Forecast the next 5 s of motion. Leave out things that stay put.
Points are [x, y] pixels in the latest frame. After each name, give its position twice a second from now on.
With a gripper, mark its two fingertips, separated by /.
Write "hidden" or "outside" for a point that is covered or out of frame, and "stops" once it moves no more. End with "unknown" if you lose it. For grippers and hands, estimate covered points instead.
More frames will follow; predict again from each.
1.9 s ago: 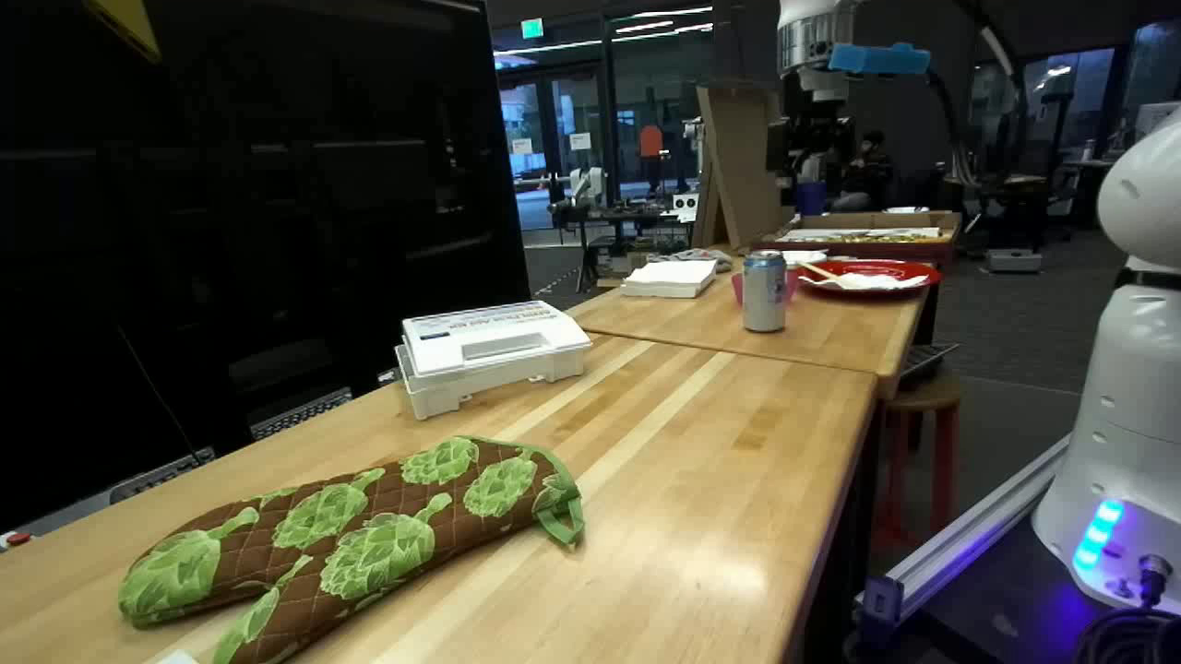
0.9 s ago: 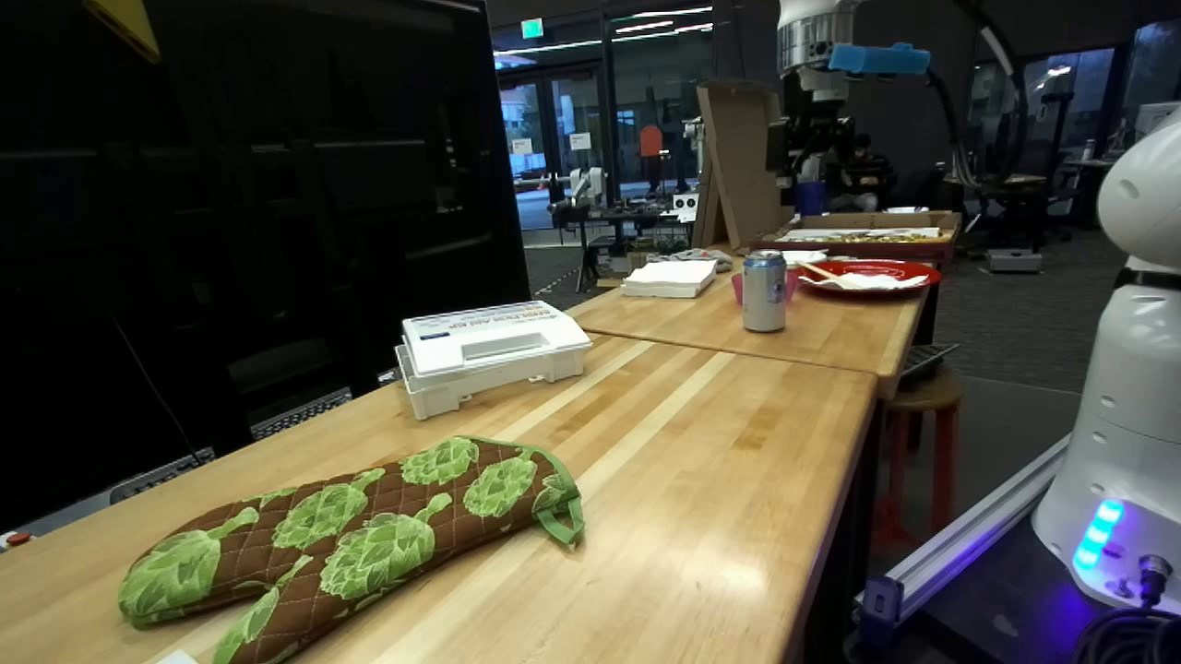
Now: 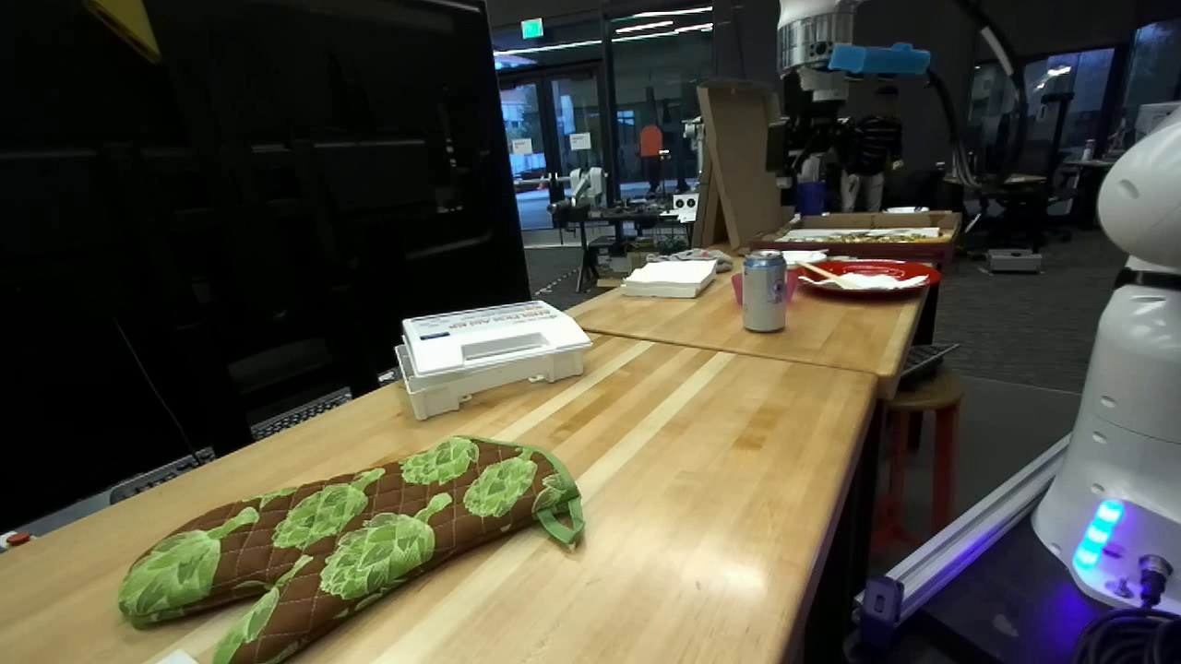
gripper: [830, 201]/[791, 208] [830, 201]/[791, 208] [830, 201]/[791, 208] [830, 201]/[791, 208] [828, 200]/[789, 208] [816, 201]/[780, 209] [796, 213]/[760, 222] [781, 235]/[746, 247] [776, 245]/[741, 257] [787, 253]/[751, 264] [786, 256]/[753, 266]

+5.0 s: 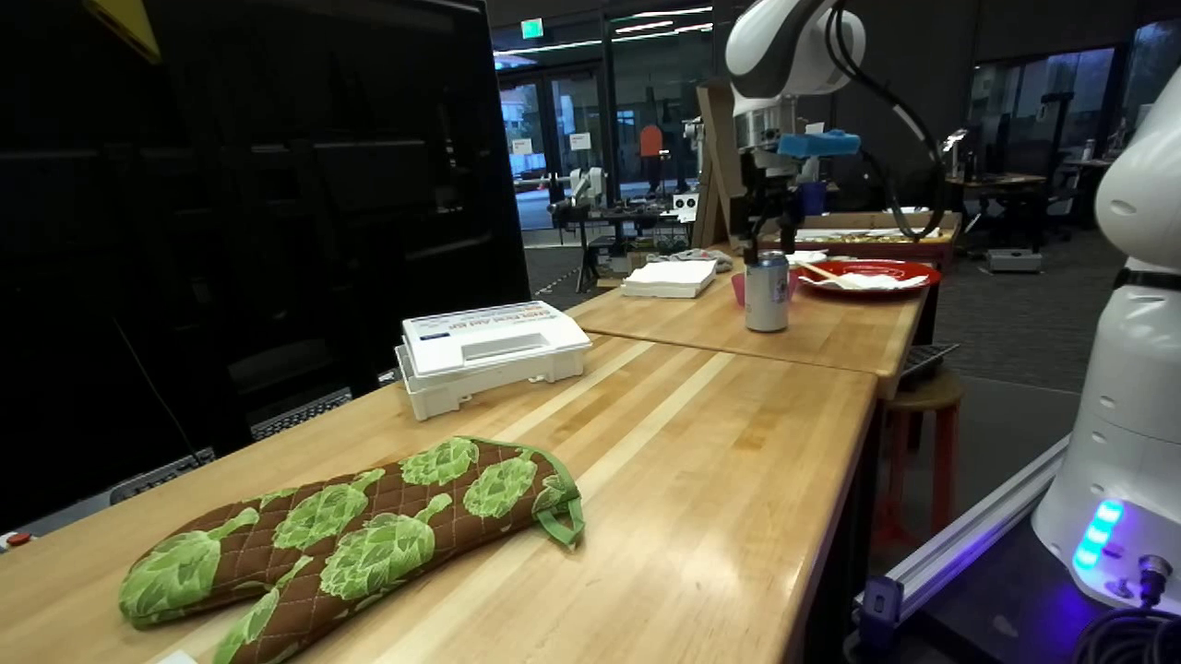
silver soda can: [766, 291] [766, 291] [766, 291] [766, 291] [766, 291] [766, 291] [763, 281] [758, 241] [757, 203] [766, 184] [770, 173]
gripper: [786, 256]/[753, 266] [792, 259]/[761, 267] [787, 256]/[756, 265] [786, 261]/[756, 269] [782, 266]/[757, 275] [778, 272]/[759, 278] [776, 263]/[757, 269] [772, 222]/[752, 227] [773, 185]/[749, 188] [783, 168]/[756, 169] [789, 159]/[760, 157]

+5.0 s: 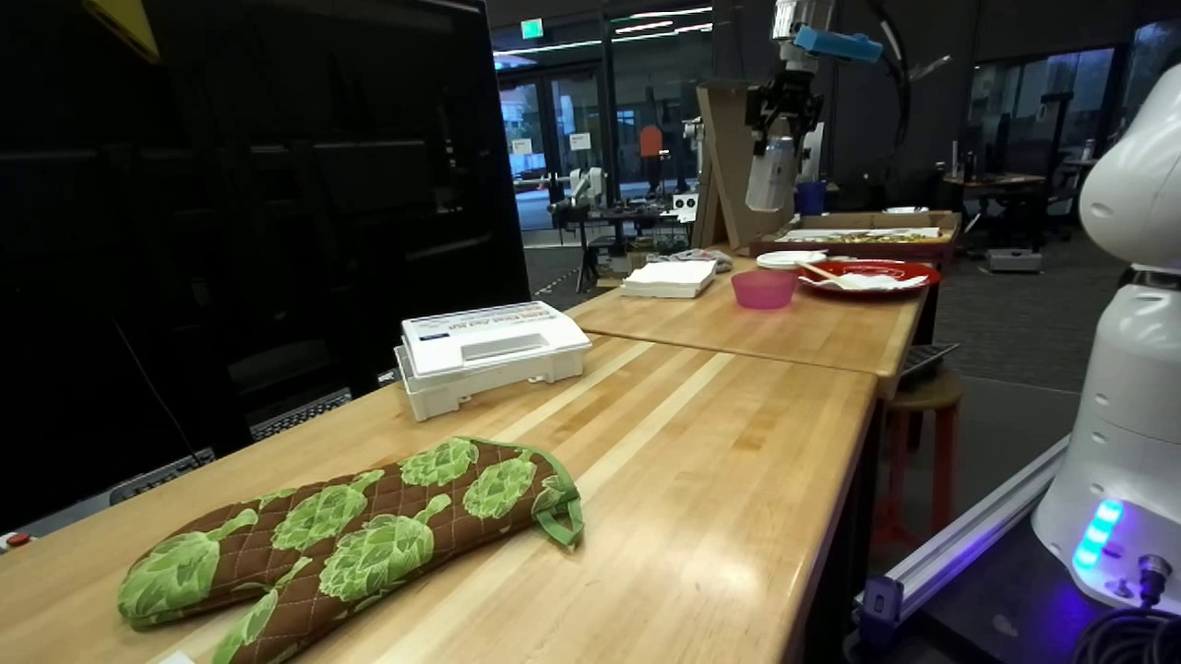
silver soda can: [770, 173] [767, 173] [764, 172] [760, 180] [762, 192] [762, 206] [755, 219] [748, 232] [743, 241] stops
gripper: [789, 159]/[760, 157] [785, 154]/[756, 150] [783, 157]/[753, 153] [780, 166]/[750, 163] [782, 178]/[752, 176] [779, 192]/[749, 190] [772, 205]/[743, 204] [764, 219]/[735, 218] [758, 229]/[730, 228] stops

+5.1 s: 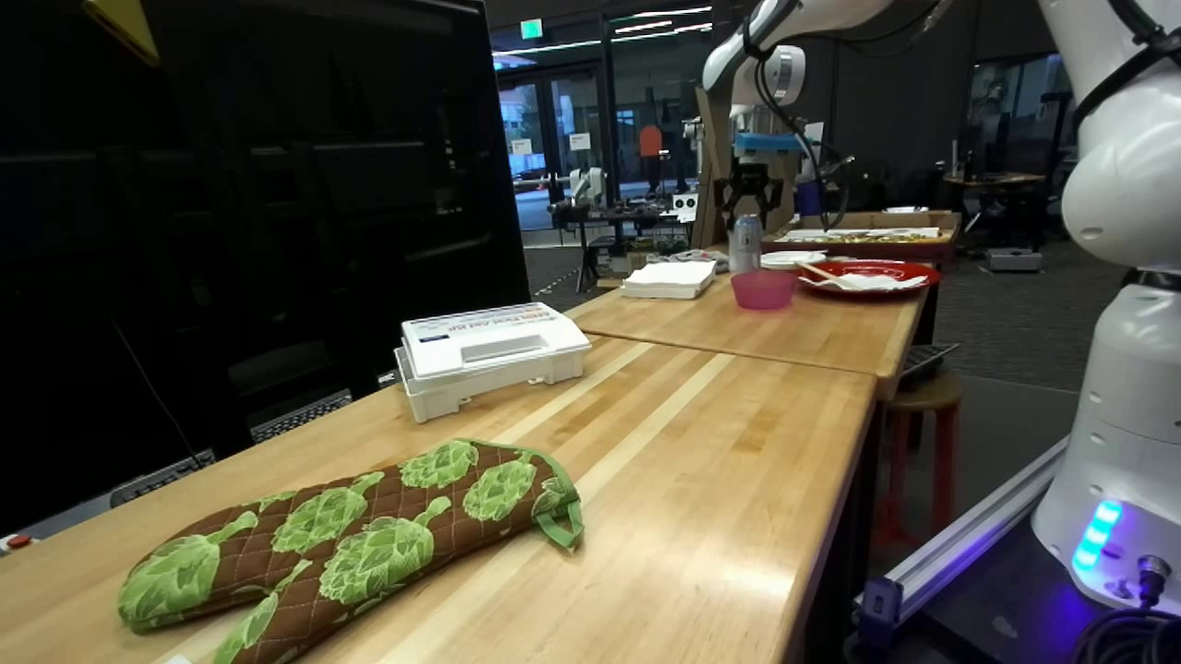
silver soda can: [745, 243] [749, 243] [754, 252] [759, 261] [761, 268] [756, 269] stops
gripper: [761, 230]/[732, 231] [764, 229]/[735, 230] [765, 228]/[735, 229] [767, 226]/[733, 227] [769, 223]/[731, 225] [763, 218]/[725, 220] [772, 217]/[729, 216] [794, 228]/[749, 222] [803, 237]/[755, 230] [803, 255]/[756, 251] [808, 271]/[762, 271]

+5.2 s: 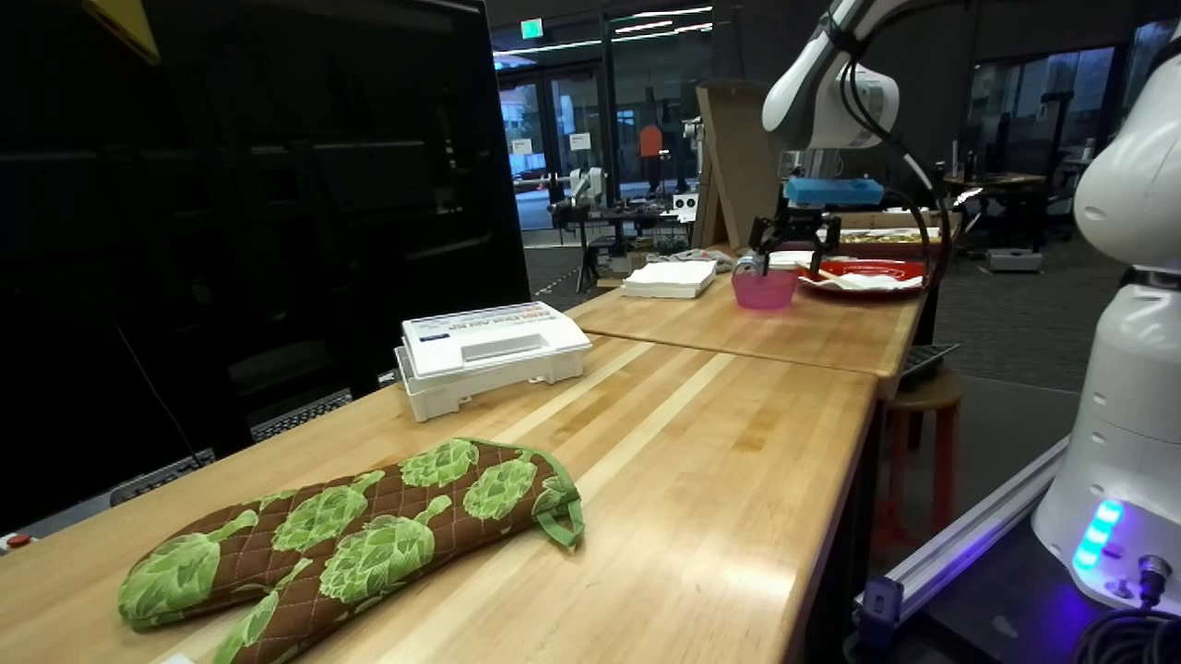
pink plastic bowl: [764, 288] [764, 288] [764, 288] [764, 288] [759, 289] [751, 290] [741, 291] [728, 290] [706, 283] [686, 277] [669, 272]
gripper: [811, 275]/[765, 276] [812, 279]/[766, 279] [807, 281]/[770, 282] [808, 283]/[770, 283] [801, 287]/[773, 288] [784, 283]/[783, 283] [780, 279]/[778, 279] [758, 275]/[757, 275] [737, 265]/[736, 266] [713, 256]/[712, 256] [697, 254]/[696, 254]

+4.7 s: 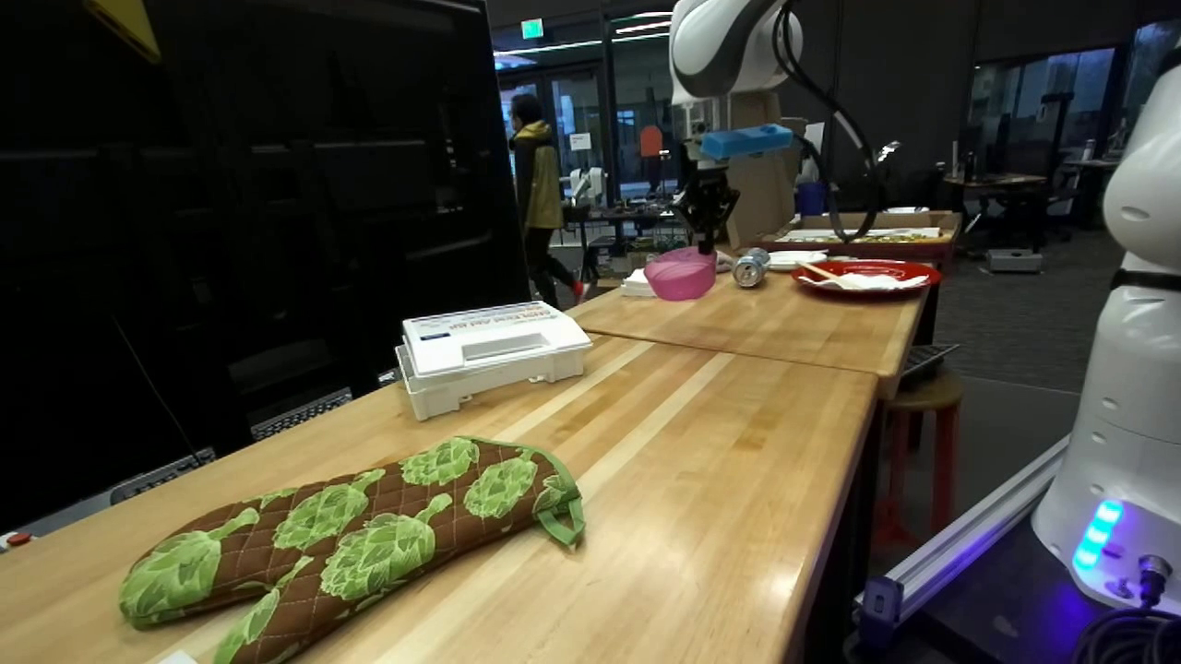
pink plastic bowl: [679, 275] [663, 270] [638, 255] [638, 229] [640, 218] [646, 223] [655, 224] [660, 227] [656, 234] [655, 238] [660, 247]
gripper: [707, 255]/[706, 255] [690, 251]/[689, 252] [667, 236]/[665, 237] [663, 209]/[662, 209] [671, 206]/[670, 206] [675, 210]/[673, 210] [689, 208]/[687, 208] [688, 219]/[687, 218] [684, 226]/[683, 226] stops

